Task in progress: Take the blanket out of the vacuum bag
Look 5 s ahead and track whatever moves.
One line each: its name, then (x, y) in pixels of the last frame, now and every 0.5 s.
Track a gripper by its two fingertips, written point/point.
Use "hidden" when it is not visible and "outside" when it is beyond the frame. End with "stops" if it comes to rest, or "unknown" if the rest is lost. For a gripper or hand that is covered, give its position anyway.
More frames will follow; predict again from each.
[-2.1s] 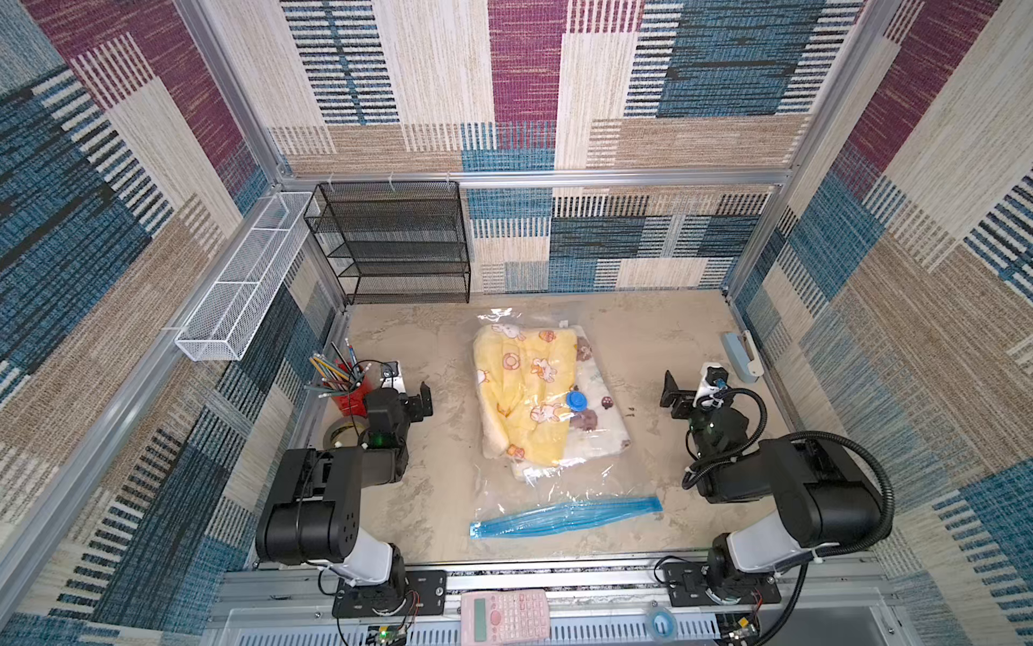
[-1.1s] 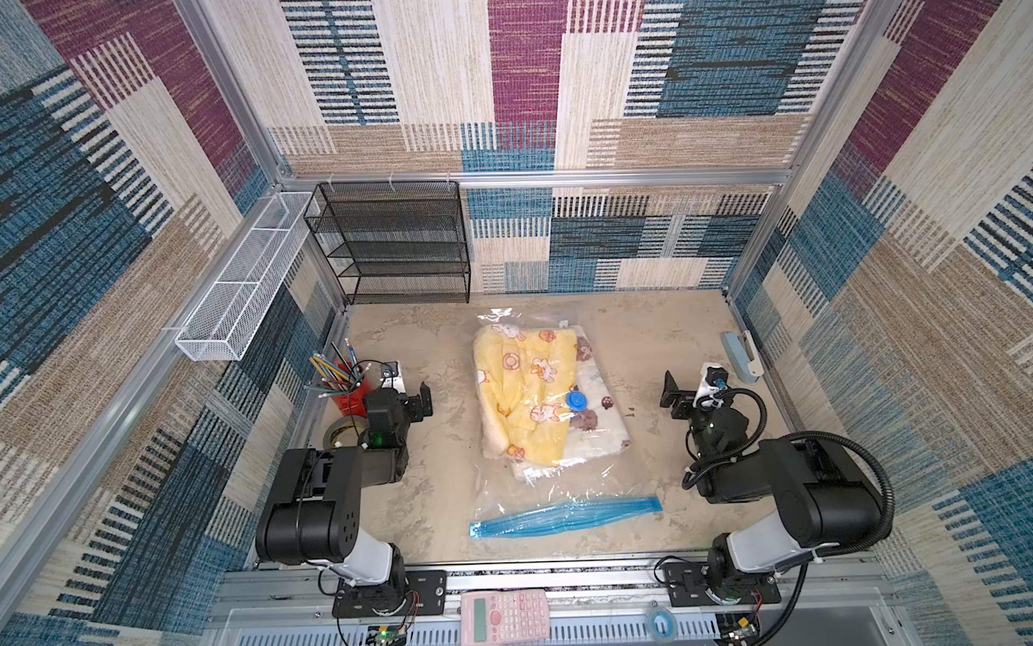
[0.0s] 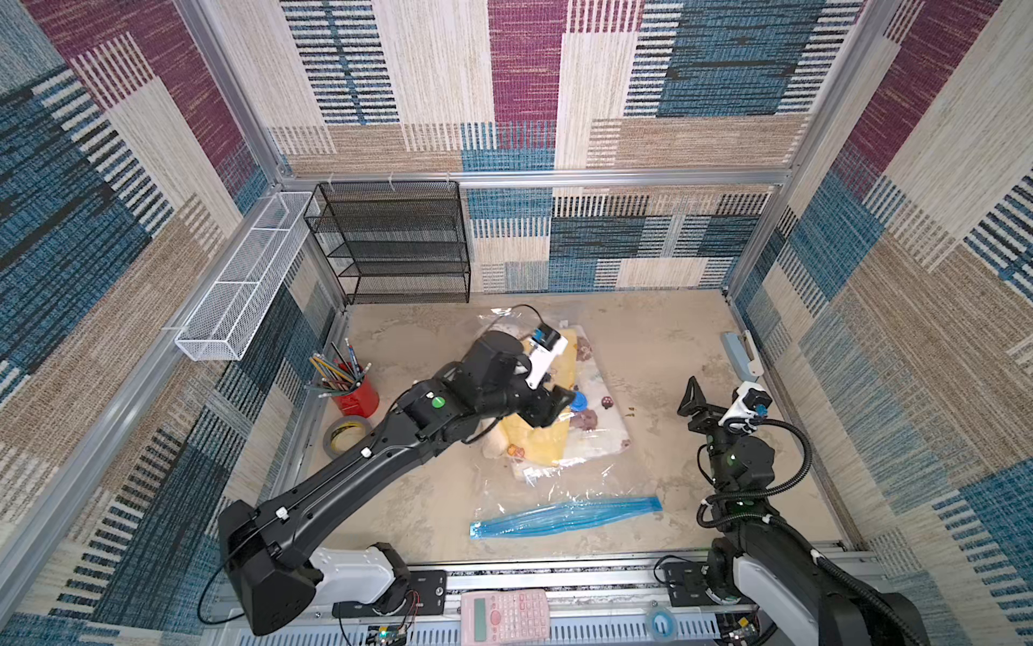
clear vacuum bag with blue zipper: (554, 425) (554, 425) (553, 423) (553, 421) (550, 414) (539, 388) (529, 383) (528, 382) (526, 384) (512, 395) (502, 386)
yellow cartoon-print blanket: (526, 394) (526, 394) (526, 392) (526, 390) (525, 383) (517, 364) (512, 360) (512, 360) (507, 365) (486, 379) (479, 372)
white blanket with brown print: (558, 402) (558, 402) (558, 400) (557, 398) (553, 391) (538, 370) (534, 367) (533, 367) (528, 370) (506, 378) (495, 369)
robot's left gripper: (549, 379)/(573, 397) (560, 495)/(569, 543) (564, 493)/(565, 529) (570, 480)/(571, 496) (570, 430)/(570, 431) (563, 389)/(563, 389) (553, 390)/(554, 390) (557, 391)/(557, 391) (563, 393)/(564, 393) (561, 420)/(561, 420) (536, 375)/(537, 375)
robot's right gripper: (692, 379)/(733, 390) (696, 382)/(738, 396) (698, 383)/(739, 398) (698, 384)/(739, 400) (699, 380)/(740, 394) (673, 362)/(707, 364) (610, 395)/(622, 390) (567, 430)/(574, 425) (559, 414)/(568, 414) (552, 402)/(561, 401) (547, 386)/(559, 385)

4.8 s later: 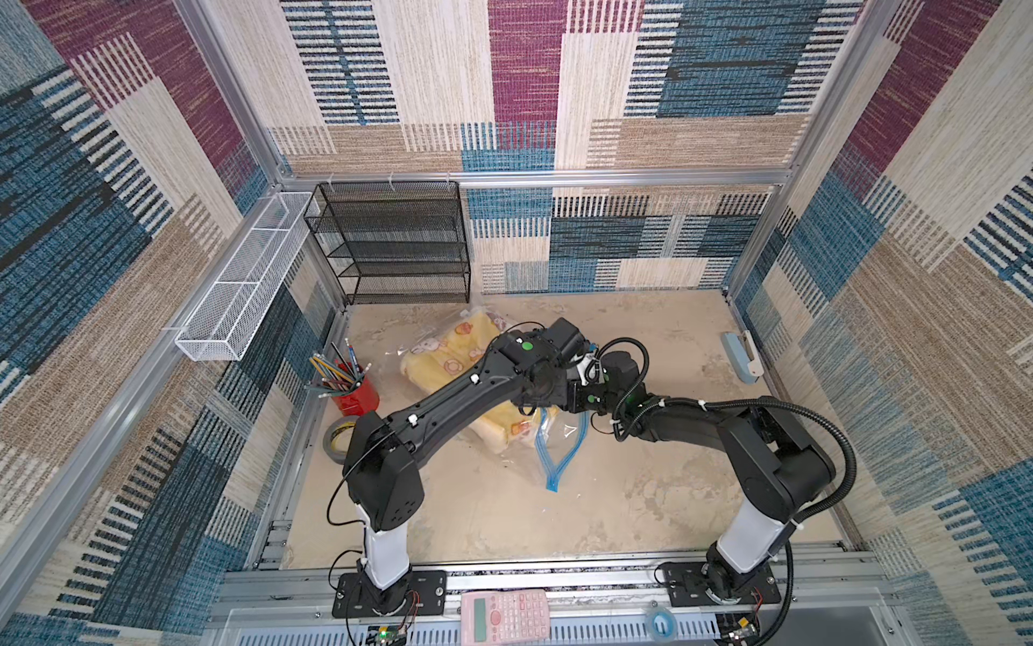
robot's left gripper: (544, 398)/(544, 398) (534, 379)/(534, 379) stops
robot's right gripper: (543, 391)/(552, 389) (549, 389)/(560, 392) (544, 400)/(556, 410) (543, 396)/(553, 409) (539, 394)/(545, 401) (539, 376)/(540, 377) (566, 355)/(567, 356) (553, 372)/(562, 382) (534, 397)/(544, 408) (529, 393)/(532, 396) (537, 379)/(538, 380)

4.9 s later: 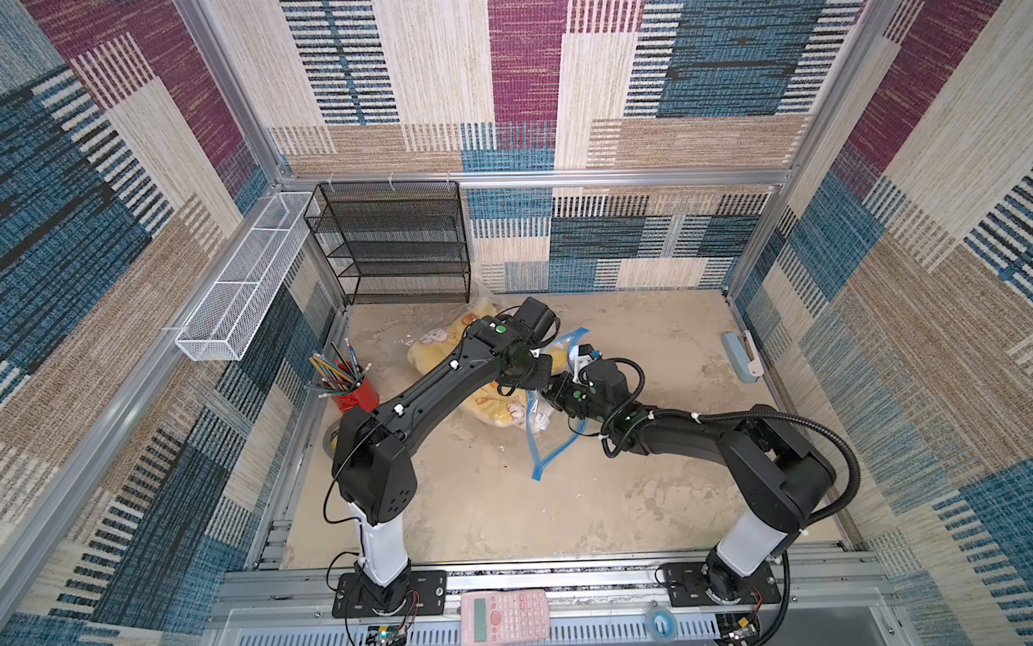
clear vacuum bag with blue zipper: (500, 380) (512, 385) (527, 389) (532, 384) (531, 383) (524, 388) (513, 389) (518, 384) (515, 372) (511, 359) (506, 348)
yellow cartoon-print blanket: (486, 365) (502, 374) (520, 382) (528, 375) (528, 375) (519, 382) (507, 383) (510, 375) (506, 365) (502, 354) (498, 345)
robot's left gripper: (536, 382)/(536, 382) (537, 381)/(537, 381) (535, 382)/(535, 382) (537, 375)/(537, 375) (543, 377)/(543, 377) (544, 380)/(544, 380) (543, 380)/(544, 380) (529, 368)/(529, 368) (520, 358)/(520, 358) (505, 342)/(505, 342) (486, 343)/(486, 343)
robot's right gripper: (533, 382)/(534, 383) (560, 367)/(561, 368) (560, 382)/(561, 382) (565, 355)/(566, 355) (570, 373)/(583, 378) (553, 396)/(570, 401) (544, 406)/(558, 410) (541, 386)/(542, 386) (536, 367)/(537, 366) (521, 329)/(522, 328) (515, 332)/(516, 331)

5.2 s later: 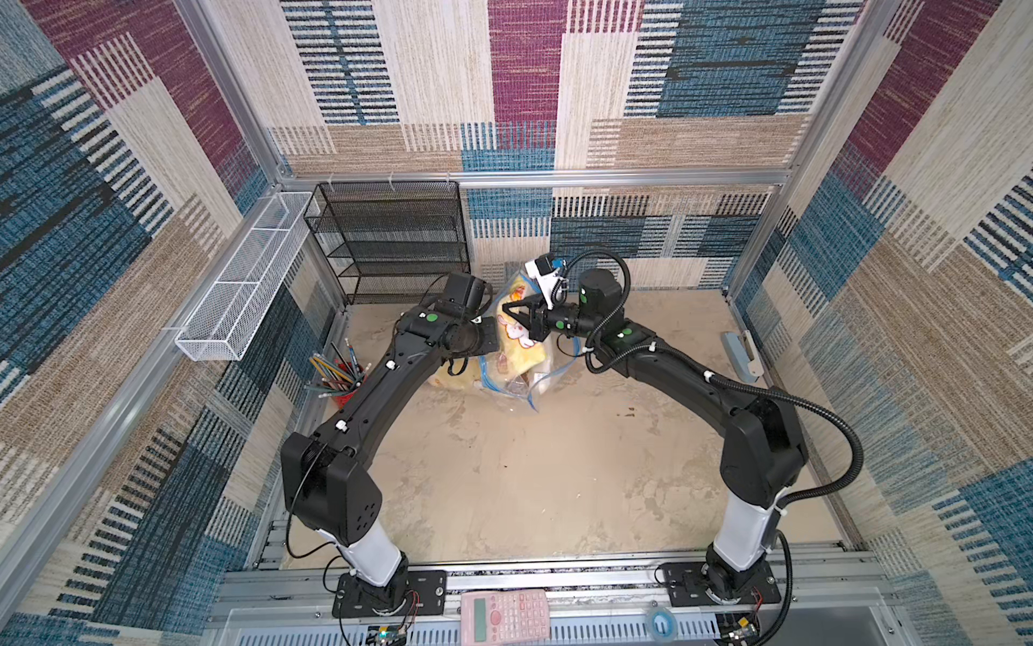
yellow cartoon-print blanket: (497, 341) (497, 349) (501, 356) (501, 364) (514, 363) (523, 357) (531, 354) (541, 347) (550, 341) (558, 331) (565, 326)
robot's right gripper: (504, 306)/(505, 305) (515, 324)/(516, 323) (522, 339)/(522, 338) (511, 363)/(511, 361) (527, 344)/(527, 342) (529, 344)/(529, 342) (541, 343)/(541, 341) (557, 325)/(558, 323) (575, 310)/(576, 308) (592, 293)/(593, 292) (600, 285)/(602, 284)

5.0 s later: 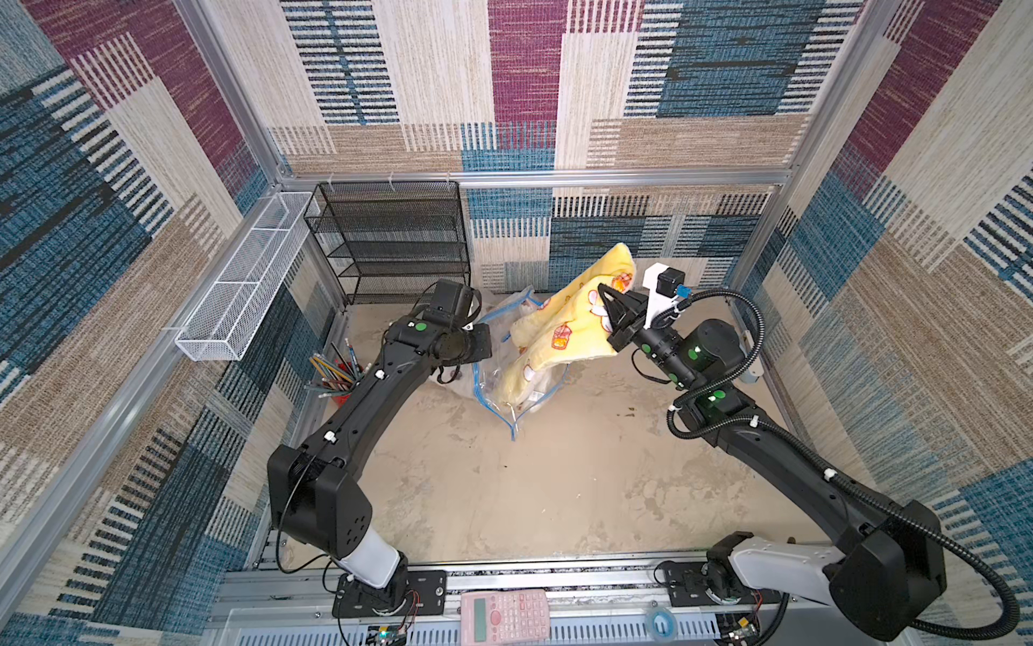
yellow cartoon-print blanket: (565, 326) (566, 313) (570, 299) (605, 310) (640, 314) (703, 285) (611, 310) (619, 345) (636, 350) stops
robot's right gripper: (600, 285)/(602, 284) (595, 268)/(597, 267) (602, 239)/(604, 238) (643, 246)/(644, 245) (690, 261)/(692, 260) (695, 250)/(697, 250) (614, 262)/(616, 261) (644, 349)/(646, 348) (678, 353)/(705, 362) (653, 336)/(679, 346) (633, 329)/(656, 339)

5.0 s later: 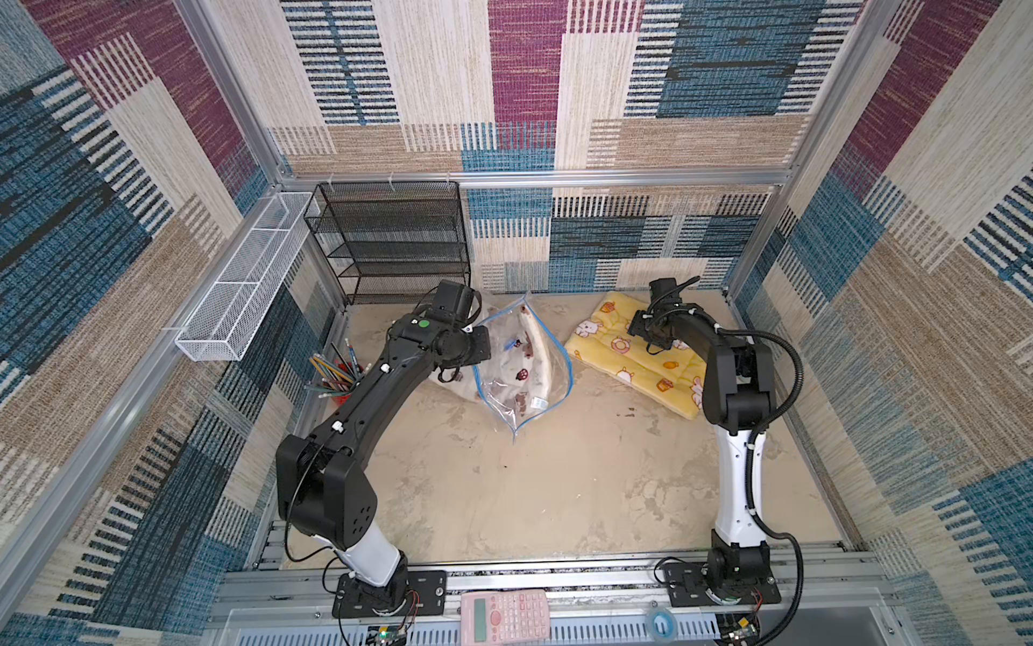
yellow cartoon-print blanket: (641, 352) (613, 342) (613, 343) (616, 340) (626, 324) (634, 321) stops
robot's right gripper: (633, 329)/(656, 339) (593, 328)/(613, 328) (609, 325)/(634, 328) (605, 349)/(628, 352) (623, 331)/(645, 333) (633, 301)/(658, 305) (602, 305)/(620, 305) (543, 350)/(554, 347) (514, 378)/(528, 375) (522, 366)/(539, 363) (531, 363)/(557, 358)

